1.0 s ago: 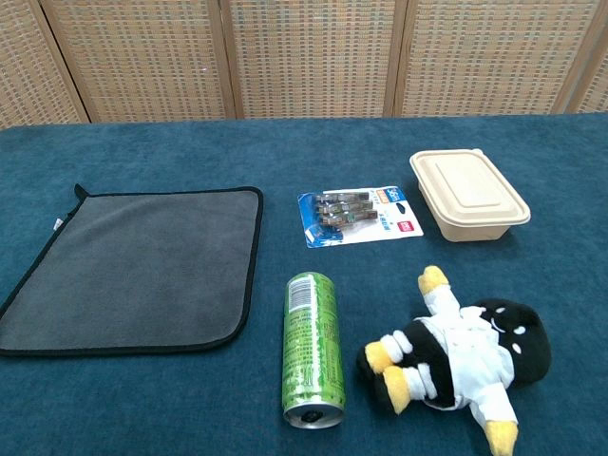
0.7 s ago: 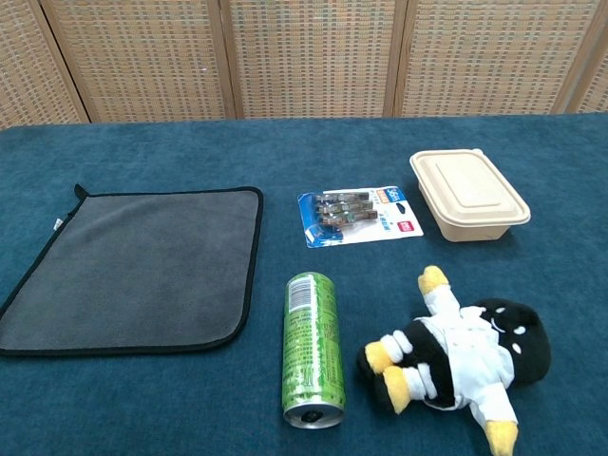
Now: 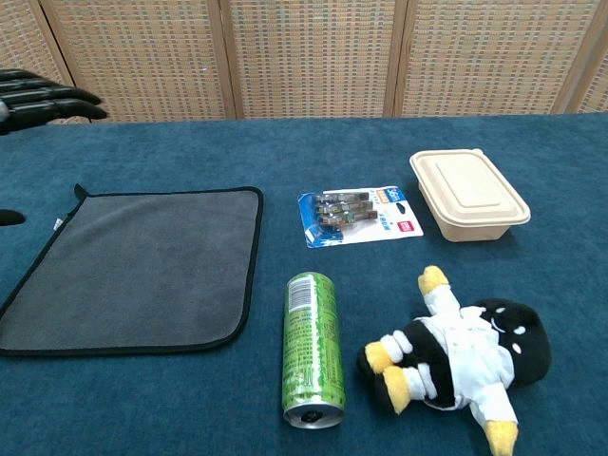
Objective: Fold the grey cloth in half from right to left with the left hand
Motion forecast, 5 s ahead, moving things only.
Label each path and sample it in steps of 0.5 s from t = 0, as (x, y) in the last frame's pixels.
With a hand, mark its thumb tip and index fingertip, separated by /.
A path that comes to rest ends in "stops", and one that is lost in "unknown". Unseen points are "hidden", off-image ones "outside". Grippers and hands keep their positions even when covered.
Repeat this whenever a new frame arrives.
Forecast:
grey and green cloth: (143, 272) (143, 272) (143, 272) (143, 272) (143, 272) (142, 272) (141, 272) (140, 272) (139, 272) (134, 272) (122, 272)
left robot hand: (23, 219)/(105, 115) (154, 226)/(219, 190) (208, 242)/(258, 221) (224, 252)/(268, 236) (224, 253)/(260, 240) (221, 252)/(250, 241) (231, 253)/(247, 246) (235, 254)/(244, 248) (237, 248)/(244, 244) (224, 243)/(232, 239) (178, 239)/(185, 235)

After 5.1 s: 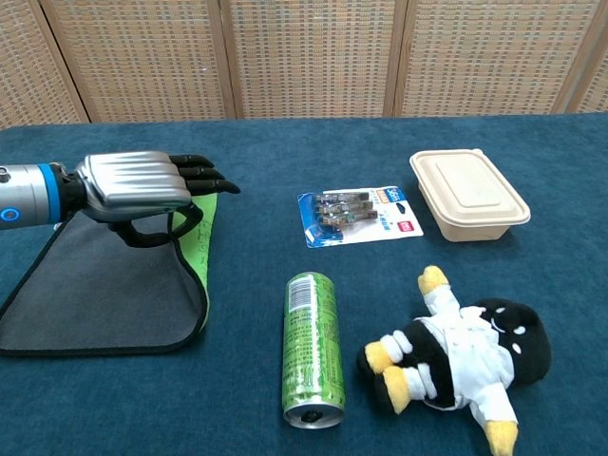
grey and green cloth: (120, 272) (108, 271) (96, 269) (89, 269) (85, 269) stops
left robot hand: (168, 238)/(176, 235) (123, 239)/(130, 235) (80, 248)/(88, 244) (51, 247)/(60, 243) (39, 244)/(48, 240) (38, 248)/(47, 244) (33, 251)/(91, 233) (8, 225)/(84, 171) (8, 207)/(50, 134) (39, 259)/(77, 177) (45, 262)/(83, 181)

